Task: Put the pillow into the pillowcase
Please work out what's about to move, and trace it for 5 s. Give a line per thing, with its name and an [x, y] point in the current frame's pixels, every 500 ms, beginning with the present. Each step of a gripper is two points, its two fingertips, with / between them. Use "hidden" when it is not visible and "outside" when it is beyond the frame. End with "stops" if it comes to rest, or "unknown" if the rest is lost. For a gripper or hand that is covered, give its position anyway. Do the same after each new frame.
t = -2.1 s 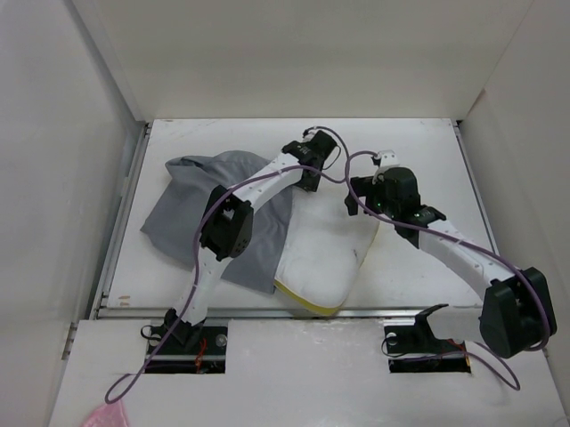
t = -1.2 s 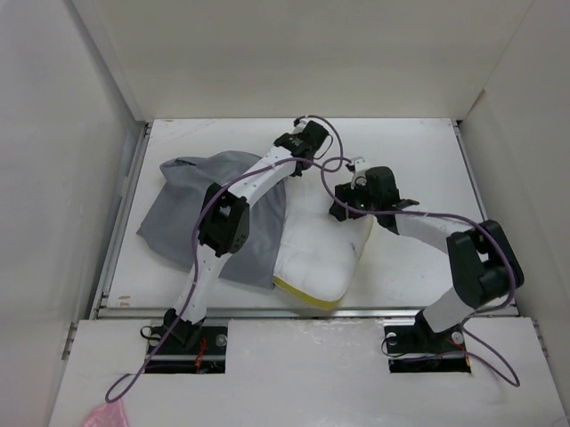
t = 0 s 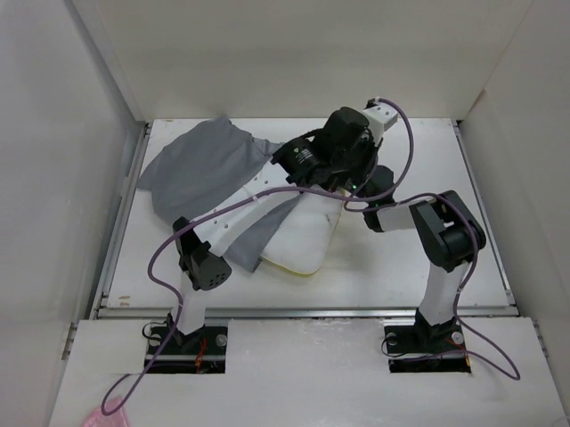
white pillow with yellow edge: [256, 201] [248, 202] [248, 202] [255, 184] [266, 167] [266, 165] [263, 165] [246, 163] [237, 166] hidden [227, 185]
gray pillowcase: [221, 188] [215, 188] [215, 188] [222, 175] [235, 160] [235, 159] [233, 158] [220, 159] [208, 173] [212, 186] [212, 187]
robot's left gripper: [371, 165]/[372, 166] [328, 159]/[361, 171] [243, 212]/[277, 208] [255, 204]/[285, 200] [266, 187]/[297, 188] [271, 227]/[301, 227] [280, 213]/[281, 213] [298, 191]/[300, 191] [319, 199]/[322, 200] [289, 182]/[325, 188] [265, 147]/[296, 147]
robot's right gripper: [306, 170]/[307, 169] [324, 173]/[346, 172] [335, 191]/[359, 189] [338, 196]/[363, 191] [333, 203]/[357, 194] [322, 197]/[345, 190] [324, 197]/[334, 195] [294, 178]/[294, 178] [273, 179]/[273, 179] [314, 167]/[324, 165] [330, 173]/[347, 175]

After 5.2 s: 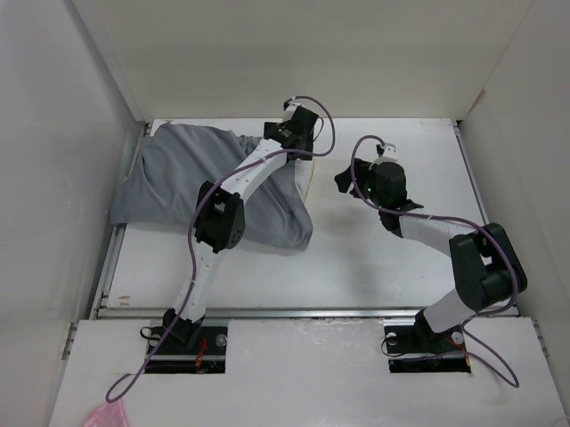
gray pillowcase: [212, 187] [213, 187] [218, 190] [224, 192] [231, 184] [238, 190] [242, 195] [242, 196] [242, 196] [242, 196] [247, 199]
robot's left gripper: [270, 152]/[298, 154] [279, 152]/[281, 152] [305, 133]/[307, 133] [323, 139]/[325, 139] [368, 156]/[369, 157] [338, 128]/[372, 141] [283, 111]/[319, 115] [218, 159]/[253, 152] [215, 188]/[248, 176] [213, 199]/[246, 187] [212, 201]/[245, 189]
robot's right gripper: [336, 176]/[354, 180] [336, 178]/[354, 182] [307, 175]/[320, 178] [305, 173]/[305, 173] [298, 153]/[299, 153] [322, 162]/[334, 167] [354, 188]/[378, 195] [325, 225]/[344, 223] [302, 237]/[312, 235] [302, 230]/[302, 230] [327, 246]/[327, 246]

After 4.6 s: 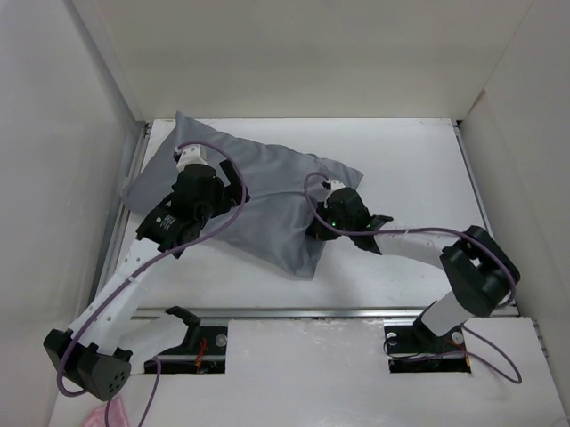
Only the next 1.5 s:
robot's right gripper: [306, 232]/[306, 232] [328, 254]/[337, 254] [345, 202]/[377, 205] [360, 166]/[391, 174]

